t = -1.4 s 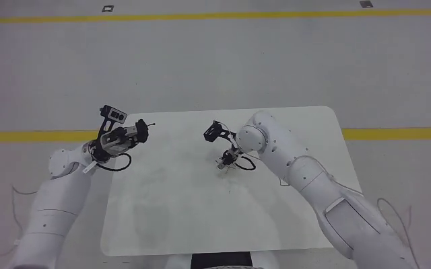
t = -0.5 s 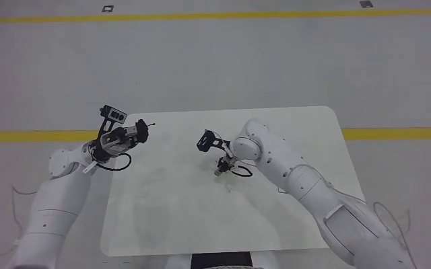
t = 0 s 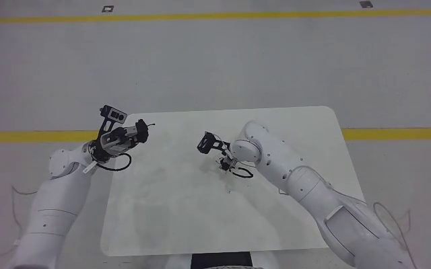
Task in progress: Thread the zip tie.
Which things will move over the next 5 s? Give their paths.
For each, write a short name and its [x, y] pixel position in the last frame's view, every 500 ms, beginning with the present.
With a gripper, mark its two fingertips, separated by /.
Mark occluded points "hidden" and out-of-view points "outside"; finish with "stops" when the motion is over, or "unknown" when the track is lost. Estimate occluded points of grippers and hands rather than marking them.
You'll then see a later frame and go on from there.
black zip tie: [225, 166] [225, 166] [225, 166] [225, 166] [225, 166] [225, 166] [225, 166] [225, 166] [224, 165] [221, 164] [216, 162]
robot's right gripper: [219, 172]/[228, 155] [222, 168]/[225, 162] [223, 169]/[226, 164] [225, 167]/[225, 166] [224, 164]/[224, 164] [222, 171]/[228, 161] [223, 169]/[226, 165] [225, 167]/[225, 167] [225, 165]/[225, 165] [224, 165]/[224, 165] [216, 162]/[216, 162]

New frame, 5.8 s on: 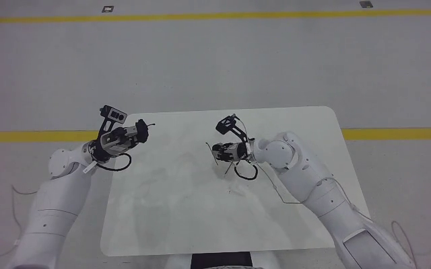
black zip tie: [212, 153] [205, 122] [201, 119] [197, 116] [192, 120] [191, 120] [195, 117] [197, 117] [194, 118] [191, 119] [189, 119]
black zip tie: [144, 127] [156, 136] [165, 137] [173, 137] stops
robot's left gripper: [147, 127]/[147, 127] [159, 136]/[158, 136] [169, 136]/[168, 136] [177, 137]/[176, 137] [177, 137]/[177, 137] [177, 137]/[177, 137] [180, 138]/[180, 138] [180, 134]/[180, 134] stops
robot's right gripper: [212, 154]/[212, 153] [205, 123]/[205, 123] [201, 120]/[202, 120] [196, 116]/[197, 116] [192, 119]/[192, 119] [190, 120]/[190, 120] [195, 117]/[195, 116] [197, 116]/[197, 116] [193, 117]/[194, 117] [190, 118]/[190, 118] [189, 118]/[190, 118]

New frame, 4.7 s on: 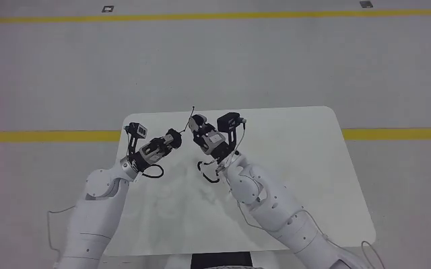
black zip tie: [189, 119] [189, 119] [189, 119] [189, 120] [189, 121] [190, 122] [187, 125] [186, 128] [185, 129] [186, 130] [189, 125]
robot's right gripper: [190, 118]/[190, 118] [190, 118]/[190, 117] [190, 118]/[190, 118] [189, 119]/[189, 118] [191, 119]/[192, 119] [189, 121]/[190, 121] [190, 123]/[190, 122] [185, 128]/[186, 127] [185, 127]/[186, 127] [185, 129]/[185, 128] [180, 133]/[201, 123]

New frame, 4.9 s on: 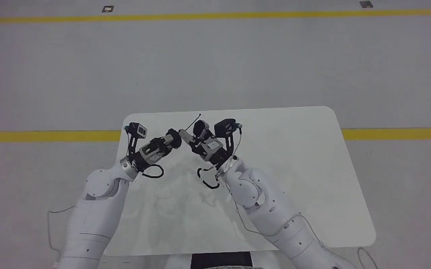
black zip tie: [190, 126] [188, 121] [185, 117] [182, 117] [182, 118] [181, 118] [181, 118] [181, 118] [181, 118] [181, 118] [178, 118]
robot's left gripper: [179, 134]/[179, 134] [179, 130]/[179, 130] [176, 130]/[175, 130] [172, 129]/[172, 129] [171, 133]/[170, 133] stops
robot's right gripper: [180, 131]/[195, 124] [199, 130]/[228, 118] [206, 127]/[239, 115] [193, 139]/[228, 116] [187, 143]/[223, 116] [177, 145]/[210, 118] [177, 137]/[194, 123] [176, 138]/[188, 126] [172, 140]/[185, 128] [172, 138]/[182, 128] [178, 133]/[179, 132]

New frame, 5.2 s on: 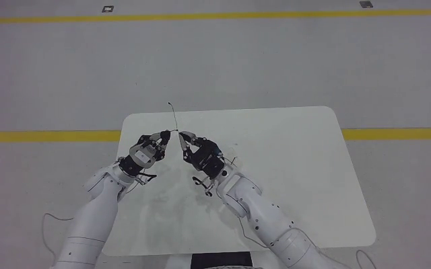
black zip tie: [175, 118] [177, 126] [181, 133] [185, 135] [180, 139] [176, 141] stops
robot's right gripper: [179, 133]/[179, 133] [183, 136]/[183, 135] [188, 138]/[189, 138] [193, 139]/[193, 138] [196, 139]/[196, 139] [193, 139]/[203, 130] [175, 158]/[202, 130] [179, 156]/[208, 129] [176, 159]/[206, 132] [174, 154]/[192, 138] [171, 154]/[184, 141]

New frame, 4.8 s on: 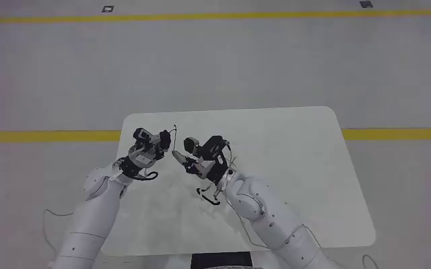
robot's right gripper: [172, 154]/[185, 141] [171, 154]/[182, 143] [176, 149]/[177, 148] [181, 149]/[181, 149] [184, 149]/[184, 149] [187, 147]/[187, 147] [179, 150]/[202, 133] [179, 154]/[208, 132] [176, 150]/[197, 133] [172, 151]/[185, 140] [171, 150]/[181, 142]

